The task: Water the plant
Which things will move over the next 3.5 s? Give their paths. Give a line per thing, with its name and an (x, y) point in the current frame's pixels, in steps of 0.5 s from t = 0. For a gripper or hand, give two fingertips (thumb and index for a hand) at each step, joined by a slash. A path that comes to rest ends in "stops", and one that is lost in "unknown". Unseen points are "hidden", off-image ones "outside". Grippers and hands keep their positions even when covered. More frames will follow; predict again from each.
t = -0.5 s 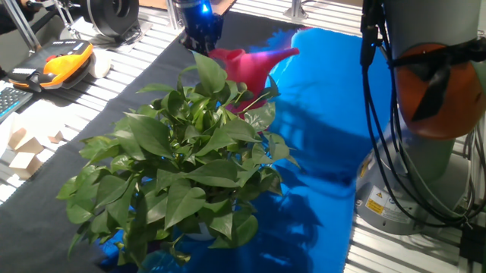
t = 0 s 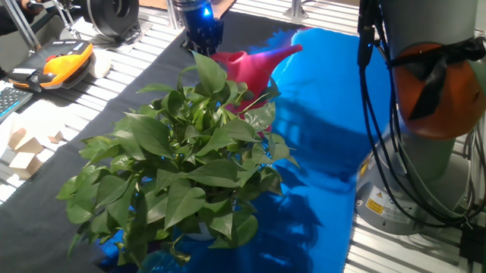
black robot hand: (213, 58)/(207, 63) (213, 58)/(206, 64) (213, 59)/(206, 64) (213, 60)/(206, 65) (213, 53)/(204, 58) (210, 35)/(202, 39) (210, 26)/(204, 27) outside
gripper: (201, 69)/(218, 55) (201, 71)/(218, 58) (199, 73)/(217, 59) (196, 71)/(219, 54) (194, 62)/(218, 44) (192, 41)/(215, 27) (212, 20)/(213, 20) (222, 6)/(223, 6)

